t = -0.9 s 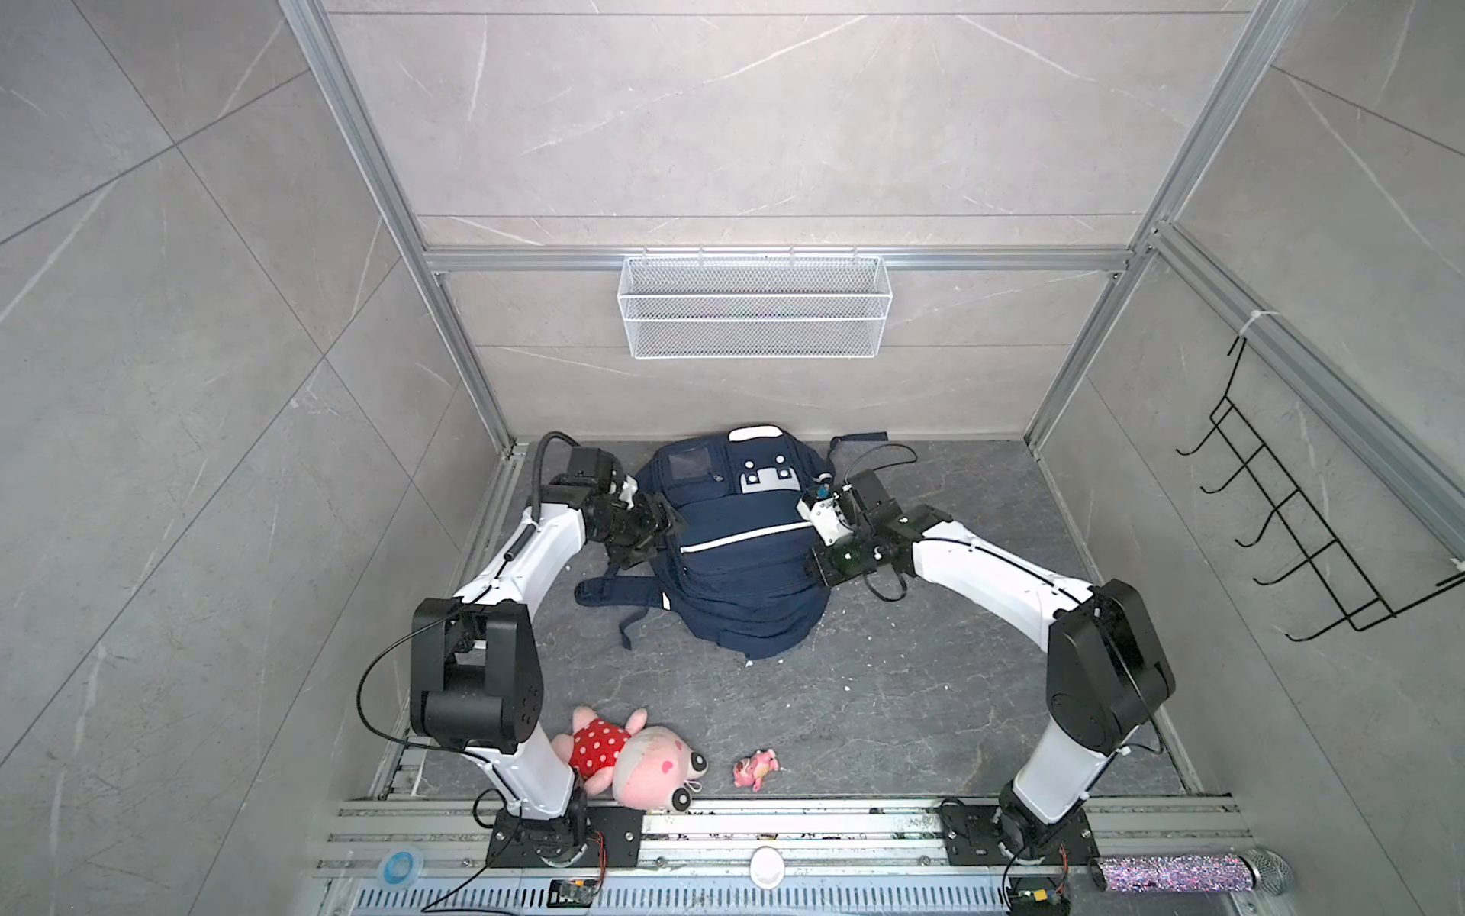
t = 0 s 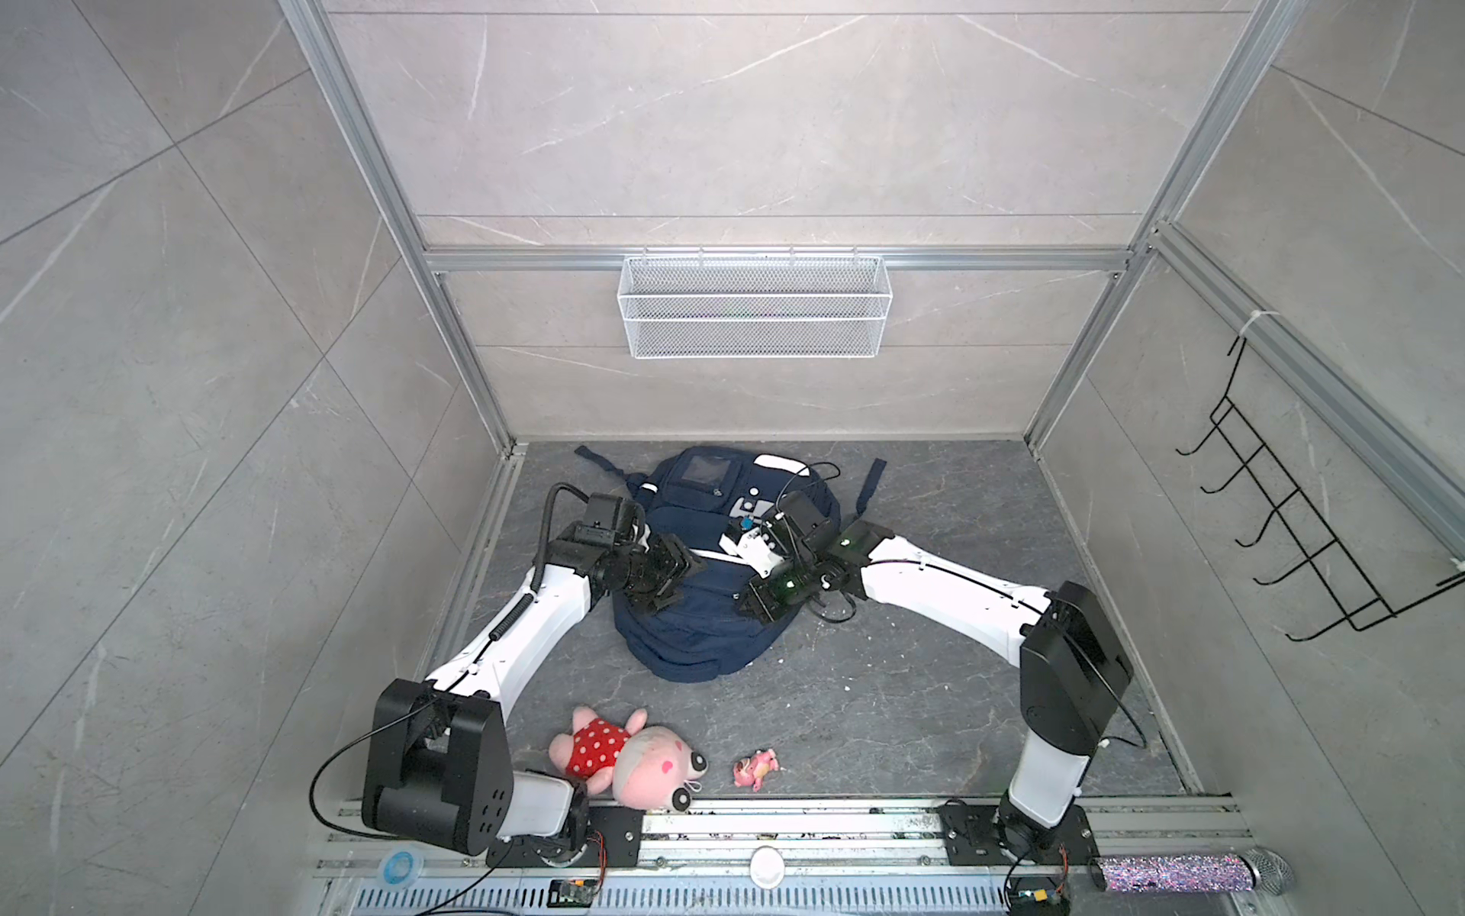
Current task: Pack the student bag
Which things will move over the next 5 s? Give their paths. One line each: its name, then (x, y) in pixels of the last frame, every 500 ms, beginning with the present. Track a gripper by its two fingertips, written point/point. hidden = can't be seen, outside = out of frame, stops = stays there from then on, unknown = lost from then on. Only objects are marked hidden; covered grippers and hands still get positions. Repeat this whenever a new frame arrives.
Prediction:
navy blue backpack: (712, 561) (714, 559) (717, 556) (719, 554) (722, 553) (725, 552) (757, 565) (779, 575) stops
robot's left gripper: (682, 591)/(705, 567) (692, 585)/(693, 584) (691, 584)/(691, 583) (694, 581)/(695, 581) (680, 576)/(703, 560) (614, 543)/(646, 515) (647, 582)/(676, 559) (692, 624)/(724, 604) (691, 600)/(722, 580) (694, 583)/(724, 563) (641, 564)/(687, 545)
robot's right gripper: (736, 611)/(738, 610) (733, 613)/(735, 612) (770, 599)/(772, 598) (786, 576)/(787, 575) (799, 570)/(820, 563) (840, 541)/(875, 549) (850, 541)/(892, 555) (860, 540)/(901, 559) (847, 569)/(880, 588) (841, 589)/(871, 606) (875, 536)/(922, 547)

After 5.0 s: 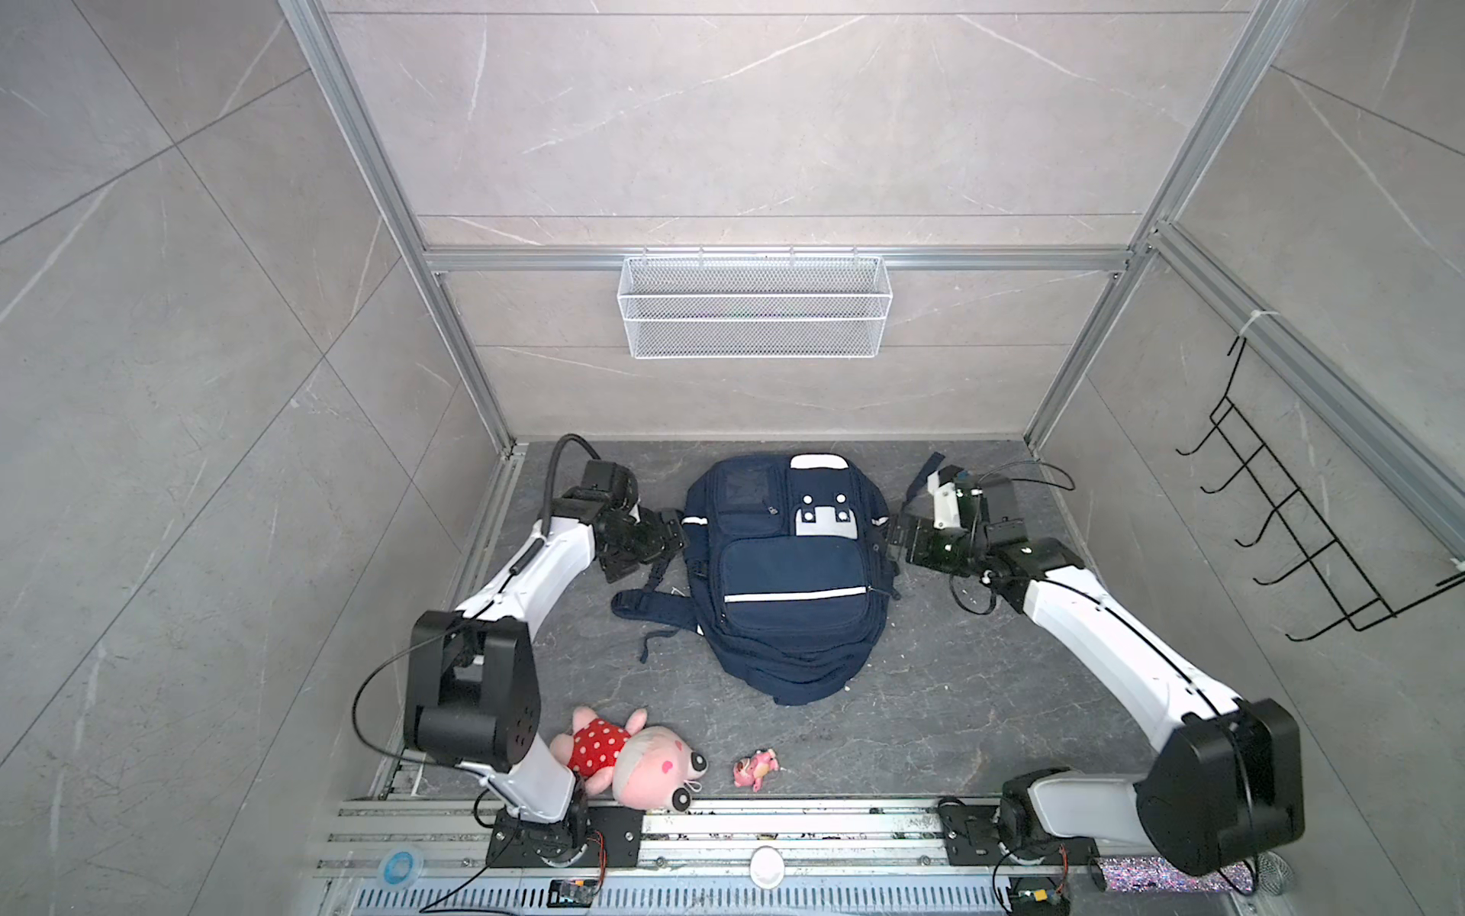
robot's left gripper: (641, 564)/(687, 545) (564, 577)/(618, 560) (536, 583)/(591, 570) (524, 586)/(579, 571) (539, 581)/(592, 571) stops
robot's right gripper: (875, 536)/(922, 547) (991, 541)/(1044, 570) (970, 533)/(1024, 551) (952, 523)/(999, 540) (964, 524)/(1015, 539) (959, 551)/(1010, 567) (949, 551)/(1001, 563) (929, 562)/(981, 564) stops

